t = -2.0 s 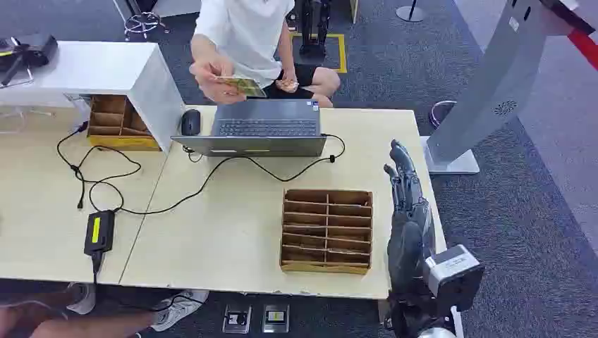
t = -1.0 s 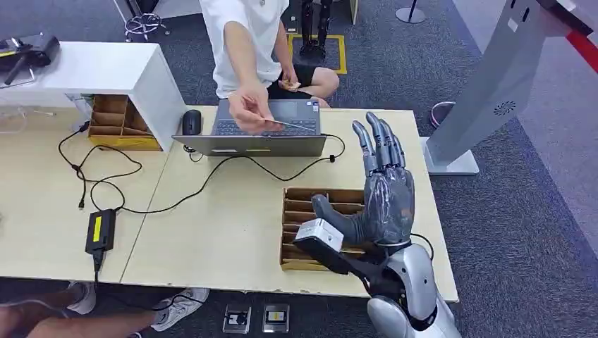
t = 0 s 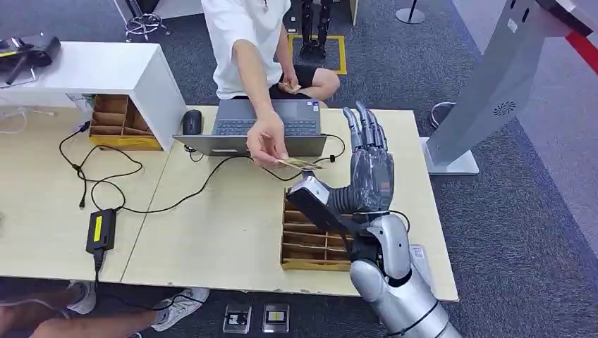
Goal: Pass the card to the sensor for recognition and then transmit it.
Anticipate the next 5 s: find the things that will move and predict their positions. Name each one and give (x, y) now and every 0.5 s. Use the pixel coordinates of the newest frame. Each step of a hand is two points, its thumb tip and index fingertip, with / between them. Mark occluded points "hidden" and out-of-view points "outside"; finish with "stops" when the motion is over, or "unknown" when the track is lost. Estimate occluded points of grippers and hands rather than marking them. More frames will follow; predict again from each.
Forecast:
yellow patterned card: (300, 164) (305, 167) (309, 169) (315, 168) (321, 162) (328, 161) (334, 167) (357, 185) (390, 207) (401, 228) (404, 242)
robot right hand: (306, 172)/(345, 108) (307, 176)/(342, 111) (309, 180)/(340, 113) (315, 178)/(337, 122) (327, 168)/(334, 140) (337, 164)/(335, 153) (344, 169)/(341, 159) (369, 187)/(366, 177) (405, 209)/(403, 200) (417, 231)/(417, 222) (419, 244)/(421, 235)
human hand on the left: (284, 158)/(283, 165) (289, 158)/(287, 165) (295, 159)/(290, 165) (300, 159)/(296, 165) (305, 158)/(304, 167) (314, 136)/(317, 146) (330, 83)/(338, 93) (329, 71)/(334, 82) (325, 76)/(327, 88) stops
human hand on the right: (285, 83)/(291, 92) (285, 83)/(291, 93) (285, 84)/(291, 93) (285, 84)/(291, 94) (284, 85)/(291, 94) (289, 85)/(296, 94) (300, 85)/(310, 94) (311, 80)/(321, 88) (317, 75)/(326, 83) (317, 75)/(328, 81) (312, 78)/(322, 87)

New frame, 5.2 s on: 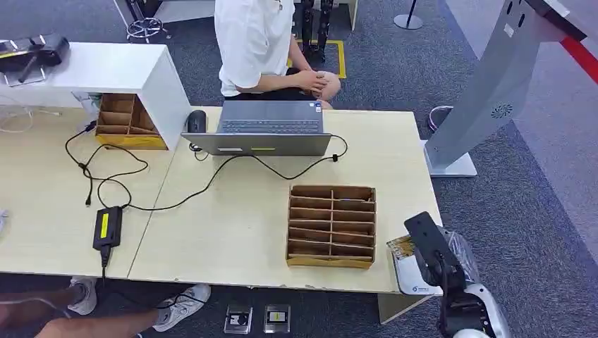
yellow patterned card: (407, 246) (408, 256) (407, 260) (409, 261) (416, 262) (422, 266) (413, 264) (411, 267) (418, 272) (418, 275) (415, 266)
light gray card reader: (416, 268) (416, 268) (416, 268) (417, 267) (419, 267) (420, 267) (421, 266) (424, 262) (428, 257) stops
robot right hand: (421, 247)/(424, 237) (419, 254)/(423, 240) (416, 256)/(419, 241) (417, 256)/(419, 241) (424, 256)/(426, 242) (430, 260)/(433, 246) (424, 259)/(425, 244) (422, 261)/(421, 247) (428, 266)/(427, 253) (429, 270)/(431, 258) (426, 262)/(430, 251)
human hand on the left: (322, 78)/(323, 91) (316, 87)/(319, 98) (294, 91)/(293, 100) (283, 90)/(276, 100) (275, 89)/(265, 99) (270, 87)/(256, 98) (269, 85)/(253, 96) (273, 87)/(259, 97) (287, 87)/(280, 98) (309, 76)/(308, 89) (321, 69)/(320, 82)
human hand on the right: (309, 80)/(318, 91) (306, 87)/(315, 97) (296, 93)/(298, 100) (287, 95)/(283, 100) (277, 95)/(270, 99) (266, 94)/(258, 98) (262, 94)/(252, 98) (270, 96)/(261, 99) (289, 93)/(283, 99) (301, 88)/(303, 97) (305, 82)/(313, 91)

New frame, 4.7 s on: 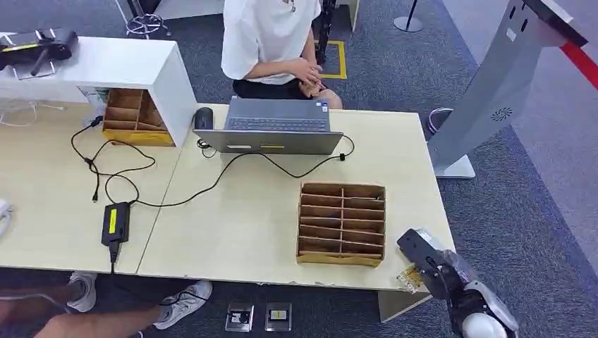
yellow patterned card: (416, 275) (414, 259) (416, 253) (422, 258) (425, 259) (428, 258) (438, 253) (441, 252) (431, 255) (423, 254) (434, 232)
light gray card reader: (434, 254) (432, 257) (431, 259) (431, 259) (432, 259) (432, 258) (433, 258) (434, 258) (425, 263) (417, 264) (416, 264)
robot right hand: (427, 271)/(431, 260) (426, 257)/(430, 246) (428, 250)/(432, 239) (433, 254)/(437, 243) (436, 254)/(440, 243) (440, 253)/(443, 242) (448, 250)/(451, 238) (450, 249)/(453, 236) (439, 252)/(440, 238) (430, 251)/(428, 237) (436, 235)/(437, 221)
human hand on the left: (319, 69)/(318, 83) (322, 68)/(321, 82) (323, 68)/(322, 81) (320, 75)/(320, 88) (302, 86)/(299, 96) (288, 82)/(281, 94) (276, 79)/(263, 91) (270, 76)/(254, 86) (273, 85)/(261, 94) (286, 77)/(280, 89) (335, 97)/(345, 103)
human hand on the right: (302, 86)/(309, 95) (307, 79)/(315, 89) (309, 77)/(318, 86) (310, 80)/(316, 90) (302, 86)/(300, 96) (288, 89)/(281, 96) (271, 91)/(260, 95) (260, 90)/(248, 94) (272, 93)/(262, 96) (289, 90)/(281, 96) (302, 88)/(306, 96)

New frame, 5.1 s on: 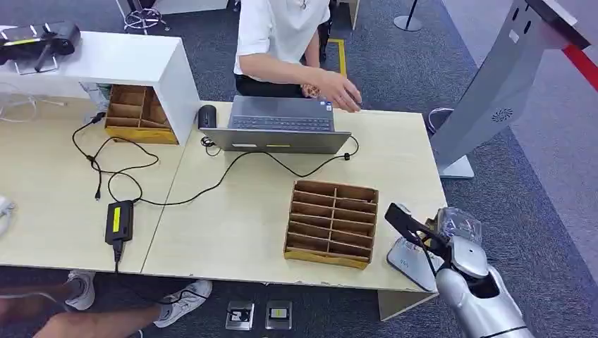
yellow patterned card: (437, 227) (439, 174) (442, 122) (421, 83) (368, 65) (323, 75) hidden hidden hidden hidden hidden
robot right hand: (438, 231)/(439, 217) (443, 177)/(444, 162) (447, 124)/(449, 107) (430, 98)/(440, 73) (382, 114)/(411, 69) (349, 118)/(387, 69) (344, 140)/(378, 93) (352, 179)/(377, 131) (359, 218)/(377, 169) (359, 220)/(365, 194) (357, 226)/(360, 201)
human hand on the left: (347, 103)/(360, 107) (369, 103)/(381, 120) (392, 104)/(403, 132) (393, 98)/(402, 121) (363, 81)/(369, 74) (327, 78)/(325, 77) (324, 100)/(324, 109) (348, 133)/(355, 138) (372, 165)/(386, 167) (405, 223)/(421, 229) (419, 246)/(436, 260)

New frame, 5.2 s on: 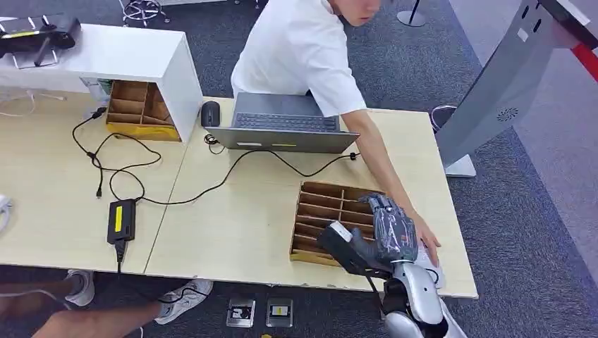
pale printed card: (359, 201) (359, 201) (359, 201) (359, 201) (359, 201) (359, 201) (360, 202) (362, 204) (365, 203) (374, 188) (390, 148)
robot right hand: (356, 230)/(361, 199) (357, 230)/(360, 204) (358, 228)/(361, 202) (359, 227)/(362, 200) (361, 225)/(363, 201) (362, 223)/(364, 199) (360, 222)/(364, 198) (359, 220)/(363, 196) (361, 211)/(361, 198) (369, 192)/(368, 183) (385, 155)/(382, 144)
human hand on the left: (420, 247)/(437, 264) (415, 242)/(429, 256) (417, 246)/(433, 255) (420, 250)/(437, 255) (420, 249)/(437, 256) (421, 242)/(438, 251) (396, 171)/(412, 180) (365, 86)/(379, 91) (297, 69)/(292, 81) (272, 62)/(266, 76) (247, 46)/(238, 62)
human hand on the right: outside outside outside outside outside outside outside (300, 86)/(293, 91) (295, 81)/(285, 89) (299, 77)/(291, 85) (305, 61)/(295, 65)

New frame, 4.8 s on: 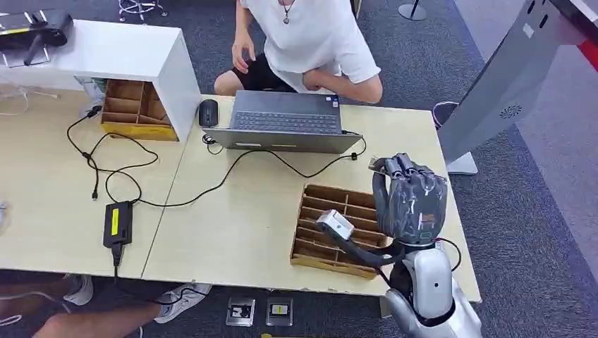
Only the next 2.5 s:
yellow patterned card: hidden hidden (321, 38) (320, 35) (300, 45) (291, 51)
pale printed card: (384, 168) (380, 121) (341, 97) (310, 87) (302, 57) (292, 46)
robot right hand: (378, 174)/(375, 164) (375, 129)/(373, 118) (338, 105)/(335, 93) (305, 115)/(309, 92) (286, 137)/(314, 86) (322, 167)/(339, 102)
human hand on the left: (252, 57)/(245, 71) (262, 35)/(259, 60) (297, 51)/(299, 79) (303, 78)/(299, 93) (293, 54)/(287, 63) (283, 47)/(270, 57)
human hand on the right: (311, 73)/(306, 83) (311, 48)/(295, 50) (331, 32)/(311, 37) (331, 27)/(312, 35) (310, 38)/(291, 49) (295, 50)/(284, 59)

